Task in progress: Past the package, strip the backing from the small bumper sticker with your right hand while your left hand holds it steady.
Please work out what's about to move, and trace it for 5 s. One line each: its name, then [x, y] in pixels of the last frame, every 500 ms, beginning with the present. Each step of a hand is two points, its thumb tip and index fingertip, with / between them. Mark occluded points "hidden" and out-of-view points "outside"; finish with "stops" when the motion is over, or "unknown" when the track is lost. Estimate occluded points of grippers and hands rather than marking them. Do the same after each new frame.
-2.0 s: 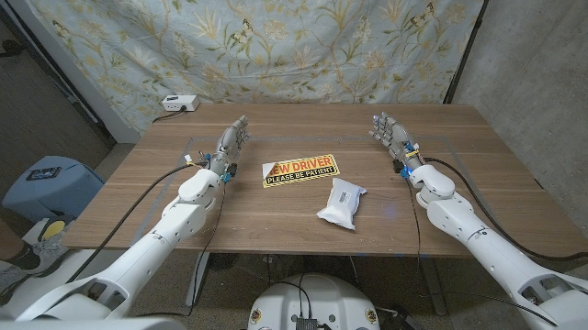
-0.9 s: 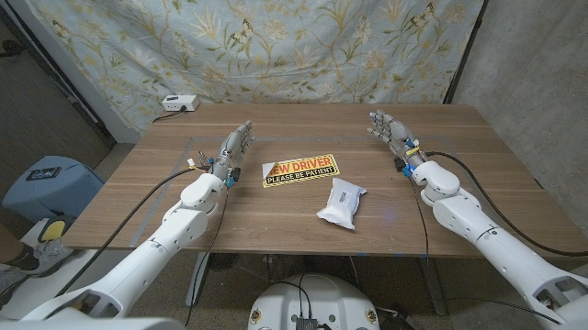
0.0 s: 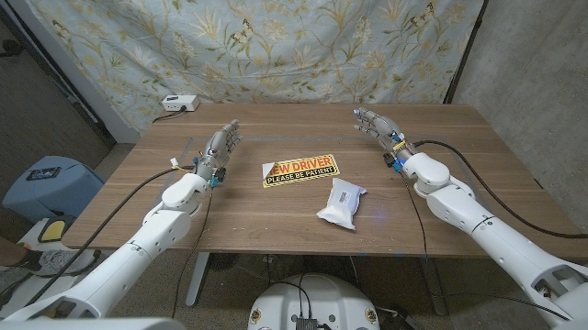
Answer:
left robot hand: [228, 128]/[237, 120] [224, 127]/[232, 119] [224, 127]/[232, 119] [223, 127]/[232, 118] [222, 126]/[231, 117] [220, 127]/[229, 119] [217, 128]/[226, 121] [214, 126]/[223, 119] [213, 126]/[222, 118] [216, 126]/[226, 118] [219, 126]/[228, 118]
right robot hand: [354, 126]/[354, 112] [348, 126]/[346, 113] [339, 127]/[338, 116] [330, 128]/[329, 119] [322, 129]/[321, 122] [316, 138]/[315, 126] [309, 143]/[307, 127] [302, 148]/[299, 131] [297, 154]/[294, 136] [293, 158]/[289, 139] [289, 160]/[284, 144]

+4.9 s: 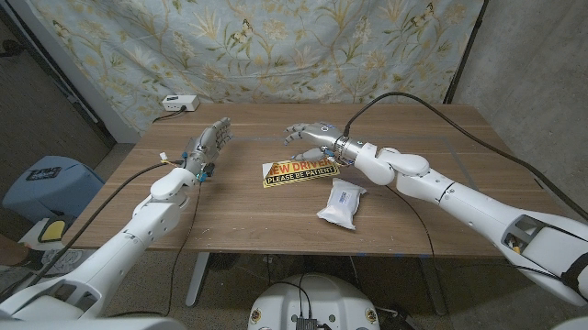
left robot hand: [219, 126]/[228, 118] [220, 126]/[230, 118] [221, 127]/[230, 120] [222, 128]/[231, 121] [223, 128]/[232, 122] [226, 128]/[236, 122] [230, 128]/[239, 122] [233, 128]/[242, 122] [235, 128]/[244, 122] stops
right robot hand: [290, 159]/[285, 143] [285, 161]/[280, 146] [280, 160]/[275, 147] [275, 159]/[269, 148] [271, 158]/[265, 150] [273, 160]/[265, 151] [274, 163]/[264, 152] [276, 165]/[264, 154] [279, 168]/[265, 157] stops

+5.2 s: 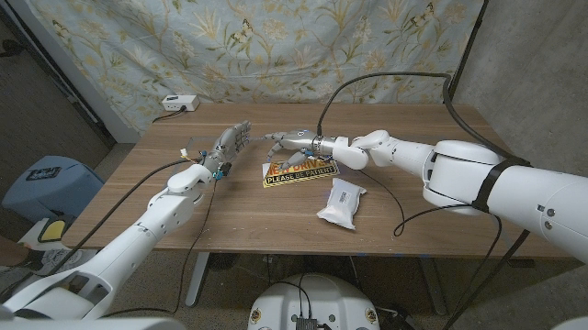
left robot hand: [239, 126]/[248, 121] [239, 128]/[248, 122] [240, 128]/[249, 123] [243, 127]/[252, 122] [246, 127]/[255, 121] [249, 126]/[259, 120] [250, 125]/[260, 120] [249, 126]/[259, 121] [251, 124]/[261, 119] stops
right robot hand: [279, 169]/[266, 160] [278, 169]/[268, 162] [278, 168]/[271, 163] [279, 166]/[275, 162] [280, 165]/[276, 162] [280, 164]/[277, 161] [280, 164]/[277, 162] [280, 165]/[277, 163] [280, 162]/[278, 160] [283, 159]/[280, 157] [285, 157]/[283, 155]

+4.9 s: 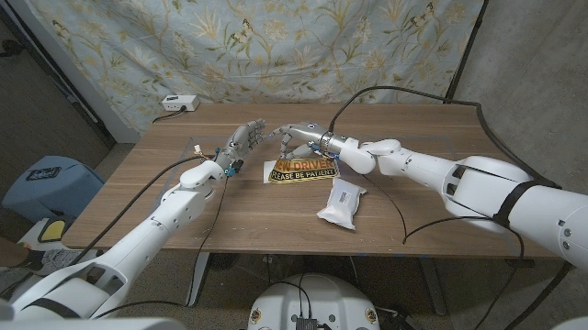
yellow bumper sticker with white backing: [301, 170] [303, 169] [305, 168] [307, 166] [308, 165] [309, 164] [311, 162] stops
left robot hand: [254, 124]/[264, 120] [255, 124]/[266, 120] [257, 123]/[267, 120] [259, 122]/[269, 120] [261, 122]/[271, 120] [262, 122]/[271, 123] [264, 122]/[269, 127] [266, 121]/[275, 132] [268, 121]/[278, 133] [270, 123]/[280, 135] [274, 124]/[282, 138]
right robot hand: [285, 158]/[282, 156] [288, 156]/[286, 154] [292, 154]/[289, 152] [295, 150]/[293, 148] [298, 147]/[295, 145] [299, 145]/[296, 143] [302, 142]/[300, 140] [302, 141]/[300, 139] [301, 139]/[300, 138] stops

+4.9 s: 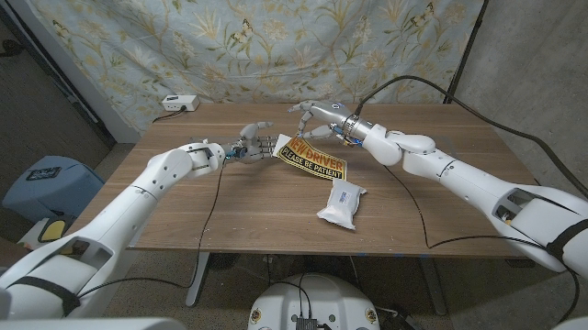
left robot hand: [273, 124]/[281, 138] [280, 125]/[284, 138] [287, 130]/[286, 140] [291, 136]/[288, 142] [291, 138]/[288, 143] [291, 138]/[288, 143] [290, 139]/[287, 144] [289, 139]/[286, 144] stops
right robot hand: [301, 137]/[299, 135] [302, 136]/[300, 134] [303, 135]/[300, 133] [303, 135]/[300, 133] [303, 135]/[301, 133] [304, 135]/[302, 133] [309, 134]/[306, 131] [312, 133]/[310, 130] [315, 132]/[312, 129] stops

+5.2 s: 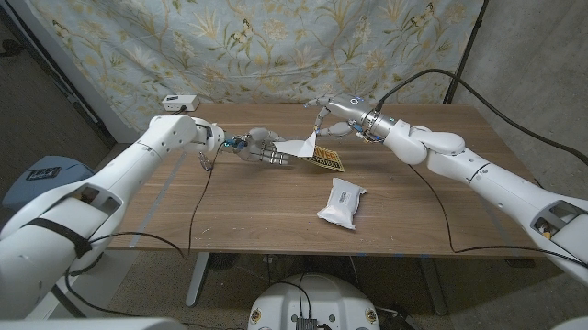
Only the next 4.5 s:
left robot hand: [285, 141]/[282, 147] [282, 144]/[279, 149] [279, 147]/[277, 152] [279, 147]/[276, 152] [277, 148]/[275, 154] [276, 150]/[273, 155] [273, 151]/[270, 157] [269, 152]/[266, 157] stops
right robot hand: [319, 133]/[316, 130] [321, 133]/[318, 130] [325, 134]/[321, 131] [326, 134]/[323, 131] [328, 132]/[325, 129] [331, 129]/[327, 126] [334, 129]/[331, 126] [338, 129]/[334, 126] [342, 129]/[338, 126] [345, 128]/[342, 125]

